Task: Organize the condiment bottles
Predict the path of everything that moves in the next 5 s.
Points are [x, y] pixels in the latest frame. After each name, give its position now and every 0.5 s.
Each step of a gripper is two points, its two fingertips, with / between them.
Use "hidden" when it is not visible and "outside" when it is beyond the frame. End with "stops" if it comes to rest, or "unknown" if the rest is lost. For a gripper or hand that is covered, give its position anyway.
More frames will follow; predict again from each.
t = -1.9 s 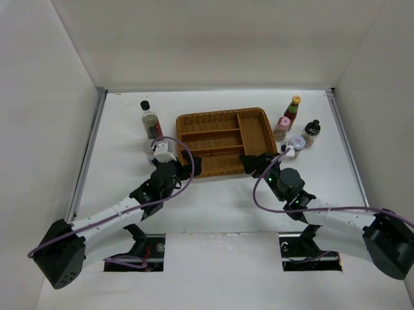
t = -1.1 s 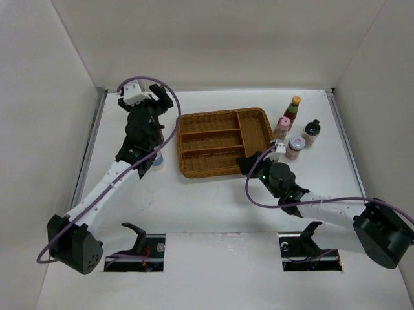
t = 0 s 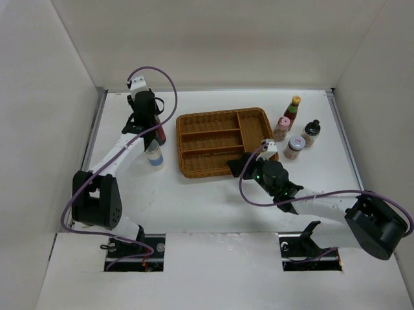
tall clear bottle with black cap: [152, 124] [165, 114] [184, 104] [193, 111] stops
white shaker with blue label: [154, 154] [154, 154] [154, 154] [154, 154] [154, 154] hidden hidden hidden [188, 132] hidden [192, 135]
robot's left gripper: [143, 106]/[150, 104] [146, 79]/[154, 78] [179, 78]/[186, 78] [189, 90]/[196, 90] [185, 97]/[205, 97] [156, 106]/[181, 101] [138, 148]/[160, 142] [144, 147]/[158, 143] [176, 121]/[191, 119] [185, 129]/[199, 129] [174, 130]/[199, 129]

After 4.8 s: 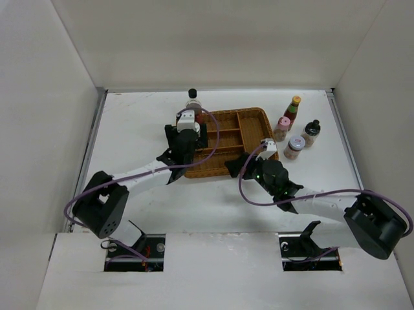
short jar with white lid: [294, 147] [294, 147] [294, 147] [294, 147] hidden hidden hidden [250, 120] stops
robot's left gripper: [179, 133]/[202, 133] [161, 139]/[185, 135] [154, 162]/[174, 154] stops
robot's right gripper: [225, 162]/[240, 161] [245, 148]/[250, 148] [289, 134]/[308, 145] [289, 140]/[304, 149] [280, 130]/[295, 136] [245, 113]/[259, 115] [242, 113]/[260, 115] [266, 96]/[287, 103] [275, 117]/[294, 124] [280, 118]/[289, 122] [274, 104]/[285, 108]

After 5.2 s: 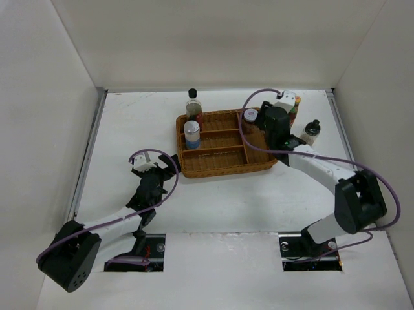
round spice jar with black cap: [310, 134] [310, 134] hidden [310, 134] [310, 134] hidden hidden [261, 149] stops
robot's right gripper: [260, 112]/[270, 115] [251, 125]/[266, 129] [301, 107]/[319, 119] [306, 125]/[324, 136] [306, 124]/[319, 133] [285, 117]/[300, 124] [261, 135]/[277, 139] [253, 145]/[271, 148] [274, 109]/[295, 117] [289, 90]/[310, 98] [285, 100]/[302, 105]

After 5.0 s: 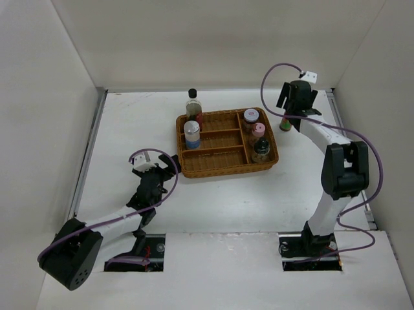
red sauce bottle with yellow cap: [290, 114] [284, 102] [273, 82] [233, 95] [228, 102] [227, 109] [227, 114] stops
robot's left gripper: [157, 163]/[176, 155] [157, 163]/[176, 155] [156, 163]/[175, 155] [155, 162]/[174, 154] [155, 161]/[174, 153] [155, 162]/[174, 154] [155, 162]/[174, 154] [155, 162]/[174, 154] [155, 162]/[174, 154] [150, 164]/[169, 154] [149, 161]/[168, 151]
robot's right gripper: [285, 100]/[302, 105] [293, 102]/[301, 104] [281, 68]/[292, 70] [229, 80]/[239, 80] [225, 89]/[234, 90] [224, 95]/[233, 95] [226, 106]/[235, 106] [224, 104]/[236, 104] [220, 102]/[238, 102] [258, 104]/[279, 109] [300, 141]/[312, 157]

